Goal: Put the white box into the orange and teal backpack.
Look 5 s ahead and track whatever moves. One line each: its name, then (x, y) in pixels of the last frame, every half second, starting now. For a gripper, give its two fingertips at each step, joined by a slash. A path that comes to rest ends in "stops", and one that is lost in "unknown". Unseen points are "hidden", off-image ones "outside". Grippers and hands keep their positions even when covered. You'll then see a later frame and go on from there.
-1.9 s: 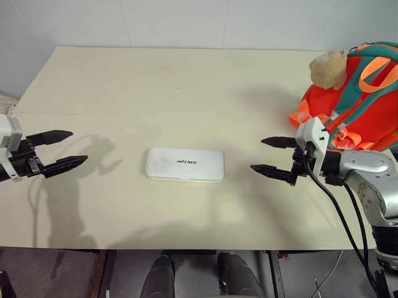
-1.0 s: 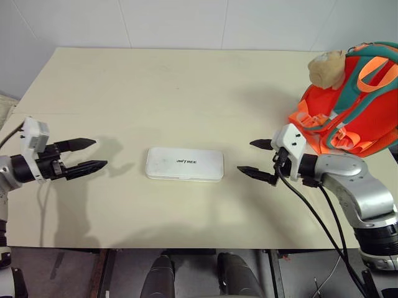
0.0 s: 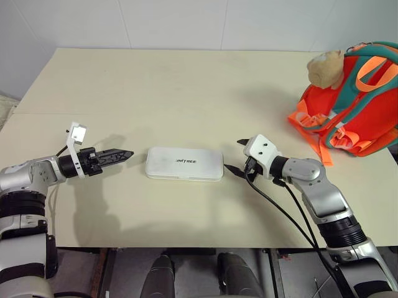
left gripper: (132, 154)/(134, 153) (141, 159)/(145, 156) (146, 161)/(150, 158) (149, 161)/(152, 157) (151, 164)/(153, 161) (151, 161)/(153, 157) (151, 156)/(153, 151) (149, 150)/(150, 147) (151, 155)/(153, 151) (155, 160)/(157, 157) (150, 151)/(153, 148)
right gripper: (236, 142)/(223, 165) (231, 140)/(220, 164) (228, 139)/(216, 164) (226, 140)/(215, 166) (224, 143)/(214, 170) (223, 144)/(214, 171) (223, 145)/(213, 172) (232, 135)/(219, 161) (229, 139)/(218, 165) (227, 139)/(215, 165) (240, 128)/(225, 153)

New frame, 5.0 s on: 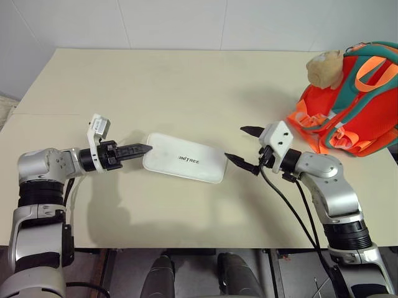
white box: (185, 158) (183, 139) (177, 128) (178, 128) (178, 131) (176, 133) (166, 127) (153, 125) (141, 124) (131, 119) (119, 113)
orange and teal backpack: (357, 99) (357, 99) (357, 99) (357, 99) (356, 99) (352, 96) (331, 97) (277, 109) (259, 131) (259, 147) (260, 145)
beige plush zipper charm: (326, 70) (326, 70) (326, 70) (326, 70) (324, 69) (316, 65) (285, 66) (225, 91) (203, 131) (204, 154) (208, 152)
left gripper: (150, 151)/(153, 148) (146, 132)/(147, 128) (137, 127)/(137, 122) (137, 127)/(137, 122) (137, 130)/(137, 126) (135, 131)/(136, 127) (126, 126)/(126, 122) (114, 121)/(115, 117) (99, 117)/(100, 114) (84, 109)/(85, 106) (63, 100)/(64, 98)
right gripper: (240, 128)/(225, 153) (271, 110)/(248, 132) (333, 108)/(302, 119) (370, 102)/(336, 107) (353, 97)/(323, 97) (332, 85)/(320, 85) (296, 72)/(290, 74) (254, 84)/(251, 87) (242, 128)/(241, 134) (240, 169)/(240, 176) (240, 168)/(240, 173)

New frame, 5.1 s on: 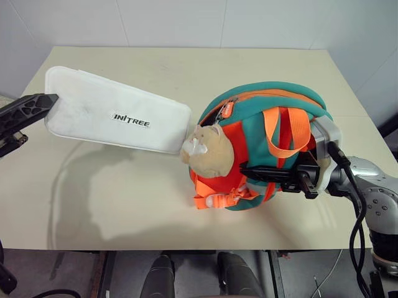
white box: (117, 112) (121, 110) (132, 99) (150, 94) (184, 116) (212, 129) hidden hidden hidden hidden hidden
beige plush zipper charm: (208, 151) (207, 147) (207, 145) (209, 143) (210, 149) (208, 147) (206, 144) (207, 143) (206, 138) (211, 140) (211, 142)
left gripper: (58, 99)/(59, 97) (63, 91)/(66, 96) (72, 72)/(75, 84) (94, 61)/(99, 78) (141, 82)/(148, 100) (194, 103)/(199, 120) (212, 114)/(215, 133) (201, 109)/(203, 133) (173, 109)/(177, 142) (211, 117)/(220, 153) (211, 128)/(216, 146)
right gripper: (240, 165)/(239, 170) (238, 160)/(237, 165) (238, 158)/(236, 163) (238, 158)/(236, 163) (237, 158)/(235, 163) (235, 158)/(234, 163) (235, 158)/(234, 162) (234, 156)/(233, 160) stops

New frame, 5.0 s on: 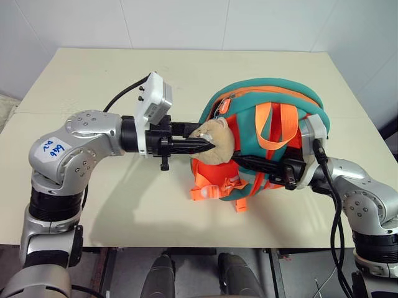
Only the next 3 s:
orange and teal backpack: (259, 138) (257, 142) (251, 140) (250, 138) (252, 138) stops
beige plush zipper charm: (211, 142) (187, 132) (161, 141) (165, 157) (169, 159) (169, 152) (173, 162)
left gripper: (211, 128)/(216, 146) (183, 119)/(188, 136) (155, 128)/(159, 144) (161, 144)/(164, 159) (169, 146)/(172, 162) (161, 131)/(166, 156) (132, 122)/(141, 150)
right gripper: (233, 153)/(231, 158) (235, 156)/(233, 161) (235, 157)/(233, 161) (235, 155)/(233, 160) (235, 153)/(234, 162) (246, 152)/(244, 176) (284, 159)/(280, 186)

